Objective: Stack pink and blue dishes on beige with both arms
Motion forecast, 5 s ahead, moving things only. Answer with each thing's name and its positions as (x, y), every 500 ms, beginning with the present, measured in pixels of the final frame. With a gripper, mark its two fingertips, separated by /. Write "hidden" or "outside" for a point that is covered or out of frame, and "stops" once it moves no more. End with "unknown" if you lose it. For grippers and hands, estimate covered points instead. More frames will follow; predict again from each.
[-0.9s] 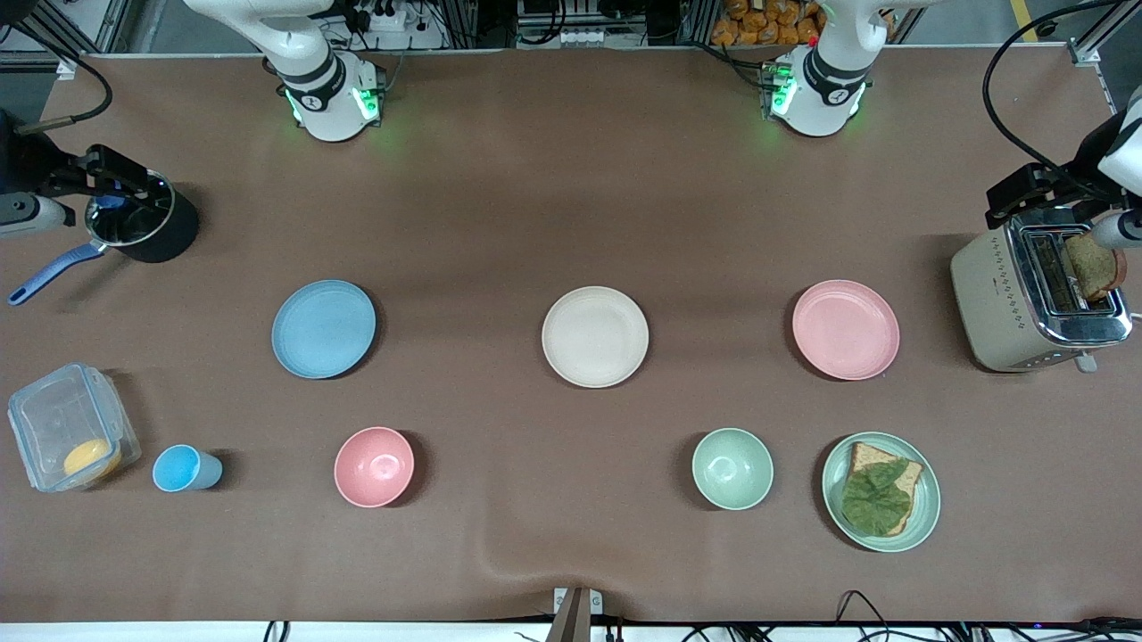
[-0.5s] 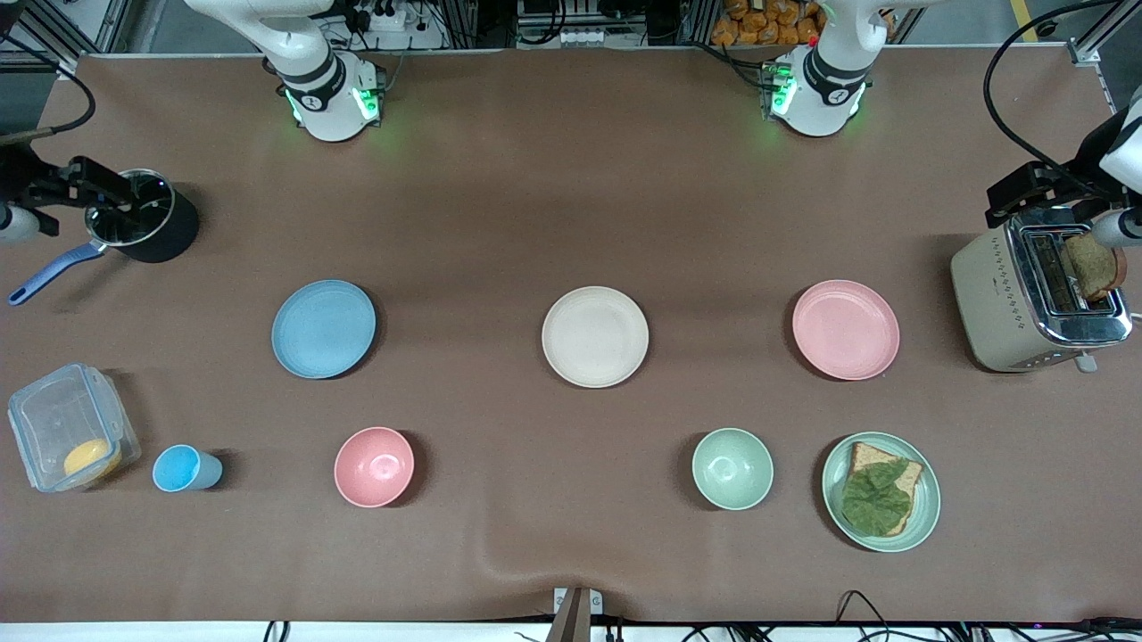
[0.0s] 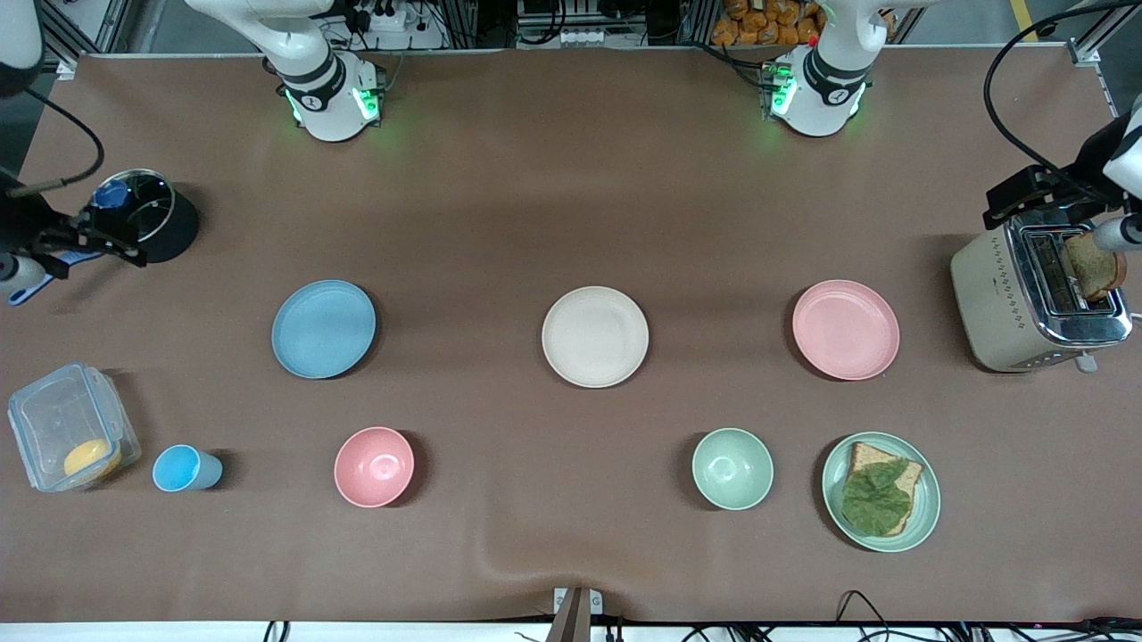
pink plate: (846, 330) (846, 330) (846, 330) (846, 330) (846, 330) (849, 330) (842, 338) (774, 342) (679, 332) (611, 326) (604, 331)
blue plate: (323, 328) (323, 328) (323, 328) (323, 328) (323, 328) (323, 328) (323, 328) (323, 328) (324, 326) (333, 320) (357, 308)
robot's left gripper: (987, 225)/(1064, 220) (981, 252)/(1050, 244) (941, 298)/(997, 288) (891, 320)/(936, 311) (881, 328)/(920, 318) (888, 326)/(904, 322) (899, 331)/(902, 331) (822, 328)/(824, 327) (718, 311)/(720, 311) (649, 313)/(651, 313) (648, 320)/(650, 320)
robot's right gripper: (73, 276)/(144, 264) (150, 349)/(212, 336) (188, 354)/(245, 341) (218, 342)/(270, 331) (234, 336)/(280, 327) (242, 337)/(284, 326) (254, 334)/(295, 325) (277, 336)/(290, 333) (280, 339)/(287, 337) (265, 334)/(266, 334) (295, 327)/(296, 326)

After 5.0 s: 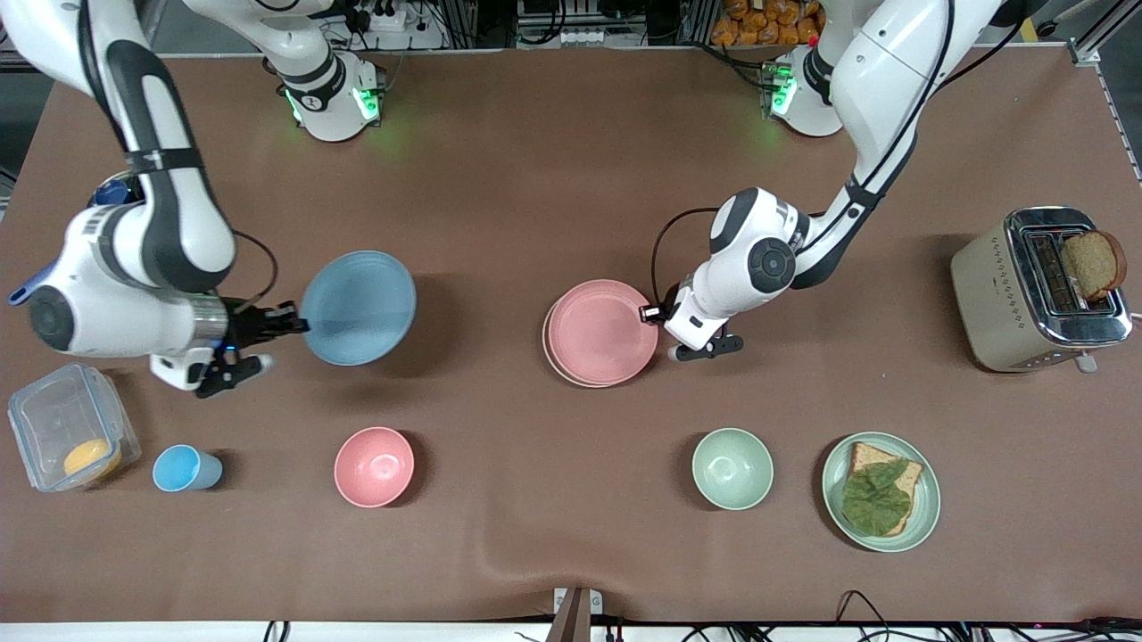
blue plate: (359, 307) (481, 311) (496, 314) (525, 315) (577, 312) (586, 321) (594, 332) stops
robot's left gripper: (648, 321)/(650, 320) (646, 321)/(648, 320) (637, 324)/(651, 322) (659, 347)/(704, 342) (852, 339)/(913, 328) (951, 287)/(1027, 270) (997, 255)/(1075, 238) (1000, 248)/(1077, 231) (978, 247)/(1051, 232) (967, 241)/(1039, 229) (965, 239)/(1038, 227)
robot's right gripper: (303, 326)/(304, 326) (427, 320)/(428, 319) (436, 321)/(437, 320) (476, 315)/(478, 315) (521, 307)/(522, 307) (531, 315)/(532, 315) (533, 319)/(545, 319) (403, 342)/(446, 338) (211, 298)/(272, 283) (113, 225)/(182, 209) (86, 213)/(160, 203)

